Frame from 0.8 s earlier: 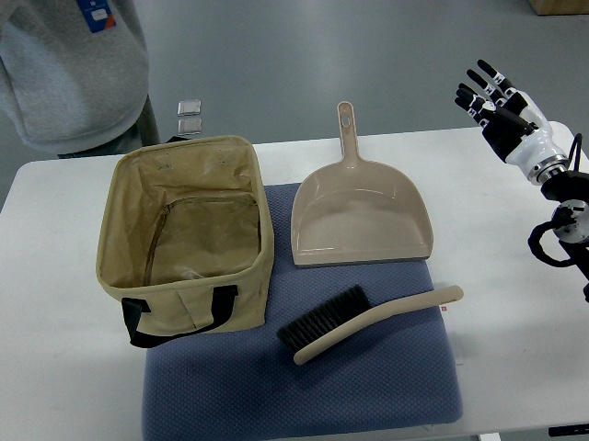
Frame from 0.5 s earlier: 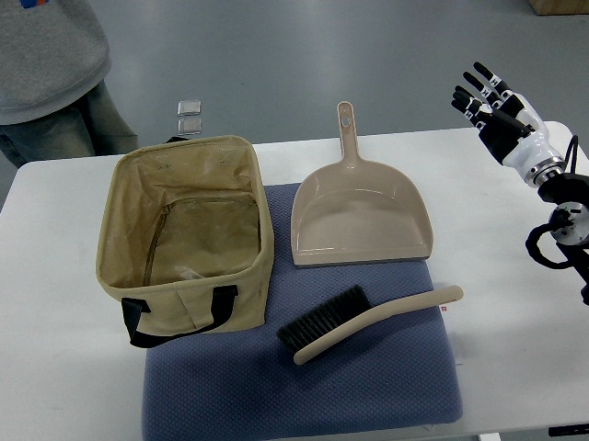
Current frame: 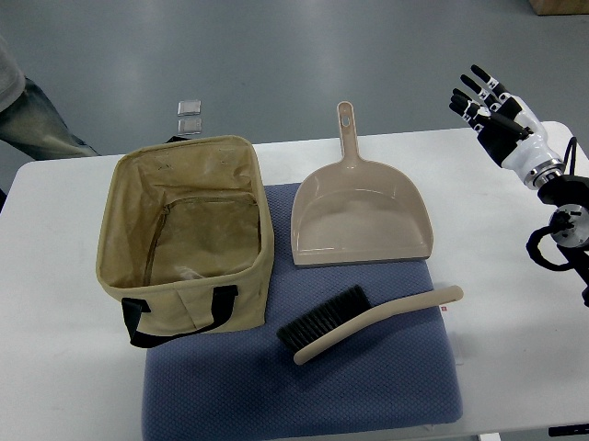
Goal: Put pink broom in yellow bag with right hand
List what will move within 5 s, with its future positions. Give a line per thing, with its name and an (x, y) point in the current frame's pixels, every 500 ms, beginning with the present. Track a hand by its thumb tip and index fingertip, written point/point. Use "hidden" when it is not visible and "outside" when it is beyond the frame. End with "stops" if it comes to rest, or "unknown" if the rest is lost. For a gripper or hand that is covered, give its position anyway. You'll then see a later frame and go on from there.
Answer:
pink hand broom with black bristles: (363, 322) (363, 322) (363, 322) (363, 322) (363, 322) (363, 322) (363, 322) (363, 322) (363, 322) (360, 319) (361, 270)
white and black robot hand: (469, 114)/(450, 106) (469, 114)/(448, 104) (468, 114)/(447, 101) (467, 114)/(445, 99) (458, 130)/(434, 119) (420, 183)/(404, 153) (416, 256)/(381, 215) (421, 318)/(368, 274) (425, 320)/(385, 293) (420, 304)/(395, 286) (420, 243)/(403, 230)

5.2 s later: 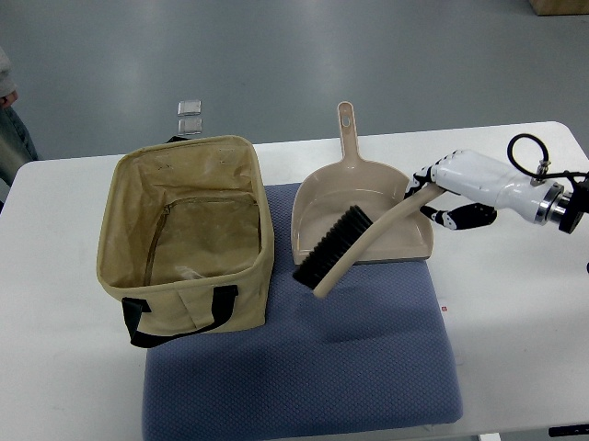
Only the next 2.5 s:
pink hand broom with black bristles: (362, 237) (304, 214) (245, 190) (201, 175) (215, 190) (220, 197)
white and black robot hand: (421, 209)/(405, 196) (365, 176)/(347, 164) (309, 144)/(289, 132) (270, 117)/(247, 97) (297, 110)/(266, 50) (364, 81)/(358, 43)

